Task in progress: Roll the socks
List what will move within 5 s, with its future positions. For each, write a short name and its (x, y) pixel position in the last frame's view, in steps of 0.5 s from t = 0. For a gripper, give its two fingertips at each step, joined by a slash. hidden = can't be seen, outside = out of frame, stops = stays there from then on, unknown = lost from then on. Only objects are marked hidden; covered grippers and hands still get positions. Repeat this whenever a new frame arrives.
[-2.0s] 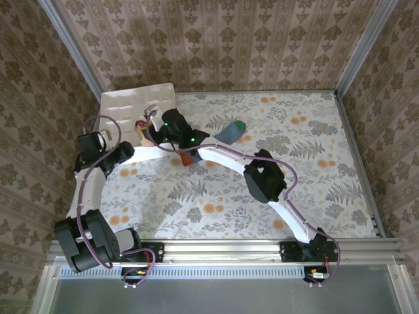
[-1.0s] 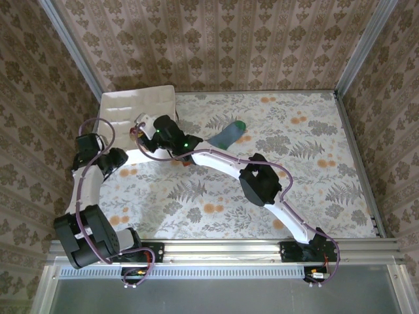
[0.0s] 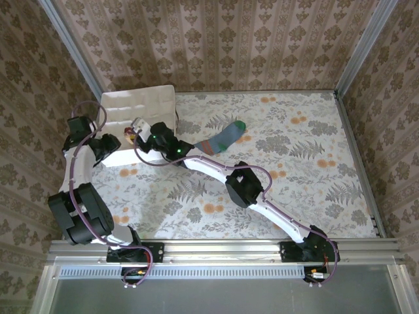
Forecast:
blue socks with green toe and orange cuff: (214, 145) (214, 145) (214, 145) (214, 145) (214, 145) (214, 145) (233, 157) (244, 165) (242, 166) (241, 169) (240, 175)
robot's left gripper: (112, 148)/(116, 145) (110, 147)/(114, 144) (109, 146)/(114, 142) (131, 136)/(138, 134) (176, 157)/(182, 158) (176, 166)/(183, 167) (171, 162)/(179, 164) (176, 167)/(182, 169) (180, 169)/(186, 171) (202, 173)/(205, 182) (218, 192)/(217, 203)
robot's right gripper: (133, 135)/(135, 132) (131, 139)/(138, 131) (129, 137)/(138, 127) (139, 110)/(151, 104) (197, 130)/(204, 130) (196, 148)/(202, 148) (217, 165)/(224, 164) (222, 189)/(230, 182) (225, 195)/(229, 191) (227, 202)/(227, 202) (228, 206)/(228, 206)

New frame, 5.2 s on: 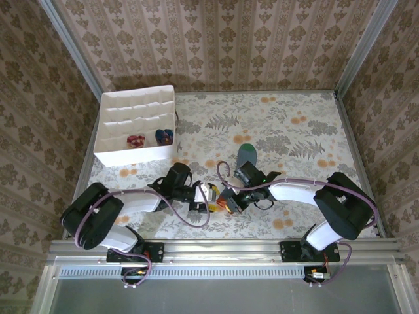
robot's left gripper: (219, 195)/(217, 207) (221, 199)/(220, 208) (220, 205)/(220, 207) (225, 199)/(225, 199) (228, 198)/(228, 198) (228, 199)/(228, 199) (229, 198)/(229, 198) (228, 197)/(228, 197) (219, 191)/(219, 195) (225, 200)/(224, 203) (229, 195)/(227, 201)
robot's right gripper: (228, 207)/(228, 207) (227, 208)/(227, 208) (227, 207)/(227, 207) (231, 202)/(238, 197) (236, 202)/(246, 198) (233, 202)/(242, 198) (232, 200)/(238, 198) (237, 198)/(246, 197) stops

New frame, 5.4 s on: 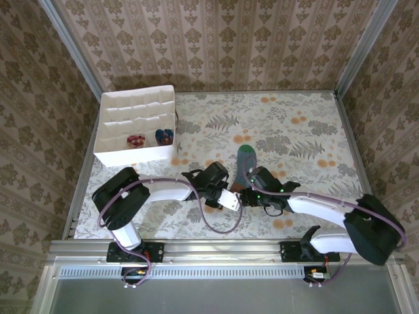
robot's left gripper: (230, 200)/(230, 200) (230, 206)/(230, 206) (228, 205)/(228, 205) (228, 205)/(228, 205) (226, 203)/(226, 203) (226, 200)/(226, 203) (225, 183)/(225, 192) (234, 186)/(235, 195) (238, 191)/(238, 191) (236, 194)/(236, 194) (226, 194)/(227, 198)
robot's right gripper: (241, 198)/(250, 197) (244, 199)/(246, 199) (237, 200)/(243, 198) (233, 208)/(241, 202) (233, 206)/(241, 200) (238, 203)/(239, 203) (244, 202)/(245, 202) (243, 201)/(244, 201) (243, 201)/(244, 201) (245, 200)/(252, 201) (244, 200)/(252, 201)

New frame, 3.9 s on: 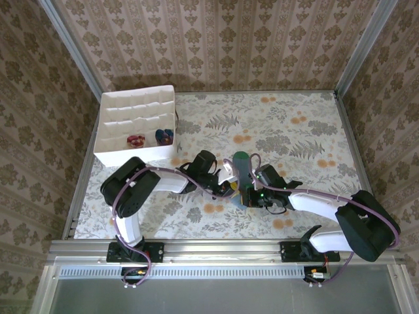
blue socks with green toe and orange cuff: (240, 181) (240, 181) (240, 181) (240, 181) (240, 181) (240, 179) (238, 180) (236, 180) (234, 179) (231, 177) (231, 175)
robot's left gripper: (238, 191)/(238, 191) (236, 194)/(236, 194) (232, 193)/(233, 196) (229, 191)/(228, 197) (235, 198)/(233, 204) (235, 200)/(235, 201) (232, 201)/(232, 201) (230, 199)/(230, 199) (227, 193)/(227, 193) (225, 191)/(225, 191) (225, 188)/(225, 194)
robot's right gripper: (243, 201)/(244, 201) (244, 201)/(251, 201) (244, 200)/(251, 201) (244, 200)/(252, 201) (243, 201)/(251, 201) (243, 201)/(251, 201) (244, 191)/(249, 190) (235, 193)/(242, 191) (232, 197)/(240, 194) (235, 193)/(236, 193) (234, 192)/(235, 192)

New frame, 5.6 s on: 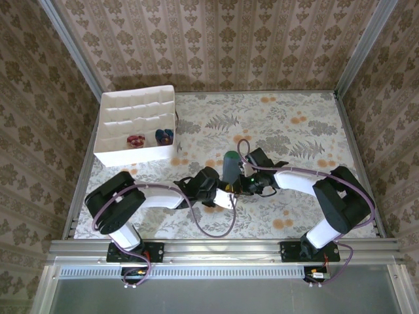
blue socks with green toe and orange cuff: (231, 175) (239, 175) (240, 178) (241, 181) (240, 183) (240, 185) (240, 186) (241, 186) (239, 187) stops
robot's left gripper: (227, 189)/(225, 196) (231, 191)/(231, 191) (231, 197)/(231, 197) (231, 198)/(231, 198) (231, 197)/(231, 197) (227, 192)/(227, 197) (230, 185)/(229, 197) (234, 189)/(233, 195) (231, 199)/(230, 200) stops
robot's right gripper: (234, 193)/(235, 193) (238, 191)/(242, 192) (241, 184)/(245, 185) (234, 188)/(240, 189) (234, 193)/(237, 193) (240, 194)/(241, 194) (241, 194)/(242, 194) (240, 195)/(241, 195) (240, 197)/(241, 197) (243, 189)/(250, 189) (234, 195)/(241, 193)

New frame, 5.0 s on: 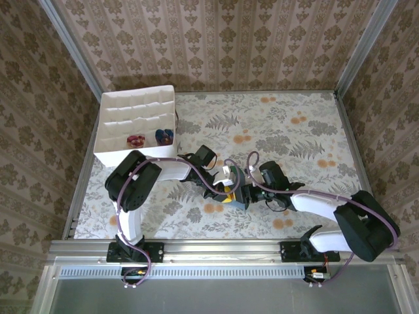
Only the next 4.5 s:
blue socks with green toe and orange cuff: (236, 188) (236, 189) (234, 189) (230, 187) (229, 184) (230, 183) (234, 184) (237, 186) (236, 186) (233, 185)
robot's left gripper: (230, 199)/(230, 199) (229, 195)/(229, 195) (225, 194)/(225, 197) (221, 190)/(221, 197) (221, 192)/(220, 200) (224, 192)/(223, 195) (228, 196)/(228, 196) (229, 194)/(229, 194) (231, 195)/(231, 195) (230, 191)/(229, 195)
robot's right gripper: (234, 195)/(241, 193) (230, 199)/(237, 196) (233, 197)/(233, 196) (226, 194)/(226, 194) (225, 194)/(225, 194) (228, 192)/(228, 192) (233, 193)/(241, 194) (241, 193)/(250, 192) (237, 194)/(245, 193) (238, 192)/(239, 192)

